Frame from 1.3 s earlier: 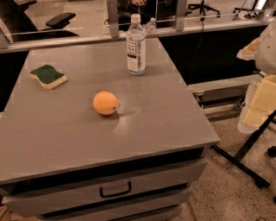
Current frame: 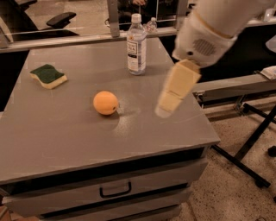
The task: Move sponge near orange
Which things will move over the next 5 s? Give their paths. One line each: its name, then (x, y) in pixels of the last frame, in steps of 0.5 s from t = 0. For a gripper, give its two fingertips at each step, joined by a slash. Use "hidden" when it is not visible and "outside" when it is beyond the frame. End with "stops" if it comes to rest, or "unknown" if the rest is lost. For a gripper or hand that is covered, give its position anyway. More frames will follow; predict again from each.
robot gripper: (161, 114)/(186, 51) (118, 106)/(156, 49) (111, 97)/(149, 44) (85, 82)/(126, 43) (60, 79)/(106, 47) (41, 83)/(90, 54) (35, 89)/(82, 58) (32, 87)/(78, 57) (31, 87)/(75, 58) (33, 90)/(71, 63) (40, 90)/(62, 71)

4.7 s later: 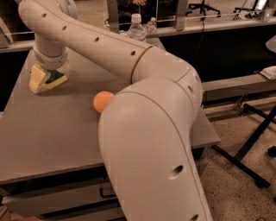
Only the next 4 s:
green and yellow sponge: (49, 77) (52, 74) (60, 66) (83, 73) (89, 79) (87, 85) (85, 89) (84, 92) (84, 94)
robot gripper: (35, 92)/(68, 66) (44, 87)/(64, 68) (56, 77)/(72, 61) (80, 84)/(94, 66) (87, 91)/(100, 73) (85, 97)/(99, 78) (80, 101)/(99, 80) (75, 96)/(102, 71) (67, 76)/(112, 44)

